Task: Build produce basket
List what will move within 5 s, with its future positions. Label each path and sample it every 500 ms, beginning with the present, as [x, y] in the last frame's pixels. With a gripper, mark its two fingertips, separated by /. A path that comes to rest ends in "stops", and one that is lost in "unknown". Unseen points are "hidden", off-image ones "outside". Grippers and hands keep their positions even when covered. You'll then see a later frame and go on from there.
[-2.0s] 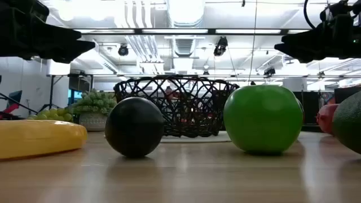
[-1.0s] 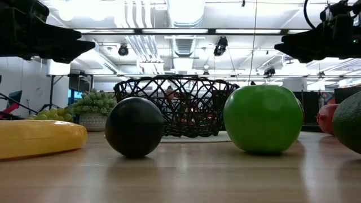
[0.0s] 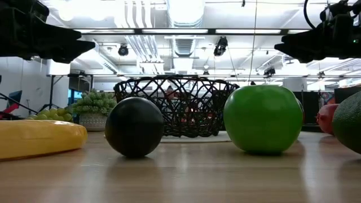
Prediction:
robot's left gripper: [94, 50]/[81, 44] [94, 50]/[81, 44] [94, 43]/[82, 35] [89, 16]/outside [88, 12]/outside [85, 7]/outside [83, 3]/outside [87, 13]/outside [92, 21]/outside stops
robot's right gripper: [279, 53]/[272, 57] [279, 53]/[272, 57] [279, 52]/[272, 58] [278, 48]/[273, 65] [278, 35]/[272, 51] [278, 29]/[273, 47] [287, 9]/[274, 33] outside/[260, 1] outside/[250, 2] [315, 14]/[292, 43] [270, 29]/[245, 51]

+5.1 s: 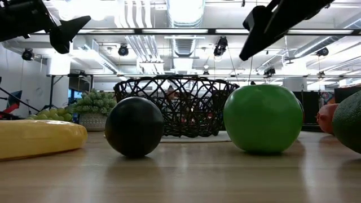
green apple: [263, 120] [263, 120] [263, 120] [263, 120] [263, 120] [263, 116] [219, 83] [165, 42] [169, 69] [172, 97] [174, 114]
robot's right gripper: [268, 38]/[244, 57] [254, 58]/[234, 69] [253, 77]/[247, 79] [254, 75]/[242, 79] [253, 83]/[245, 86] [250, 85]/[249, 85] [222, 12]/[222, 13] [164, 32]/[164, 32] [164, 88]/[164, 88] [170, 94]/[170, 94] [169, 99]/[173, 100]

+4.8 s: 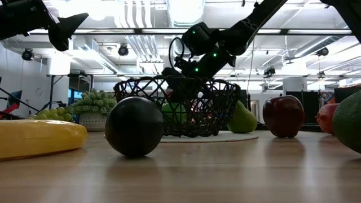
yellow banana: [35, 139] [35, 139] [35, 139] [35, 139] [35, 139] [35, 139] [35, 139] [35, 139] [39, 114] [44, 82] [83, 14]
robot's left gripper: [89, 15]/outside [94, 19]/outside [108, 15]/outside [129, 9]/outside [28, 56]/[57, 28] outside outside outside outside [15, 119]/[14, 118] outside
robot's right gripper: [169, 103]/[172, 104] [175, 69]/[180, 71] [205, 30]/[206, 33] [225, 15]/[222, 19] [226, 19]/[222, 23] [226, 20]/[223, 24] [226, 24]/[222, 28] [226, 24]/[222, 29] [226, 25]/[222, 29] [226, 19]/[222, 23] outside

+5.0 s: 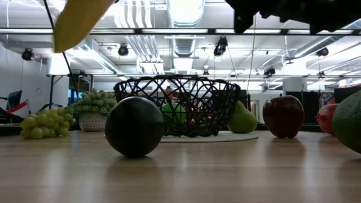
yellow banana: [83, 14] [107, 10] [123, 10] [129, 11] [152, 24] [193, 67] [194, 94] [185, 111] [185, 120] stops
robot's left gripper: outside outside outside outside outside outside [112, 4]/[119, 0] [112, 3]/outside [99, 32]/[101, 6] outside outside
robot's right gripper: outside outside outside outside outside [187, 68]/[188, 68] [178, 89]/[180, 90] [175, 86]/[179, 88] [185, 50]/[186, 55] [198, 13]/[194, 20] [200, 18]/[196, 24]

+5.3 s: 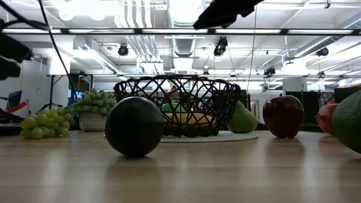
orange sweet potato: hidden hidden hidden [6, 107] [51, 51] [101, 7] [121, 6] [134, 7] [136, 6] [139, 6] [141, 6]
robot's left gripper: outside outside outside outside [65, 61]/[71, 56] outside [142, 1]/outside [150, 2]/outside [153, 0]/outside [153, 0]/outside [154, 2]/outside
robot's right gripper: [199, 21]/[195, 27] [202, 27]/[197, 32] [204, 35]/[199, 39] [204, 36]/[199, 39] [187, 9]/[184, 16] outside outside outside outside outside outside

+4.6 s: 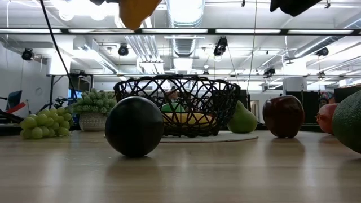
orange sweet potato: [139, 6] [142, 6] [144, 6] [146, 6] [177, 50] [200, 86] [197, 93] [201, 101] [198, 113] [198, 117] [198, 117]
robot's left gripper: [153, 1]/outside outside outside outside [120, 23]/[120, 20] [113, 27]/[113, 21] [113, 26]/[113, 20] [113, 26]/[113, 20] [112, 28]/[115, 15] [98, 66]/[112, 49] [56, 98]/[79, 92]
robot's right gripper: outside outside outside outside [174, 58]/[178, 60] [195, 83]/[200, 84] [188, 85]/[194, 86] [192, 92]/[200, 93] [190, 76]/[198, 77] [188, 35]/[191, 38] [189, 34]/[190, 37]

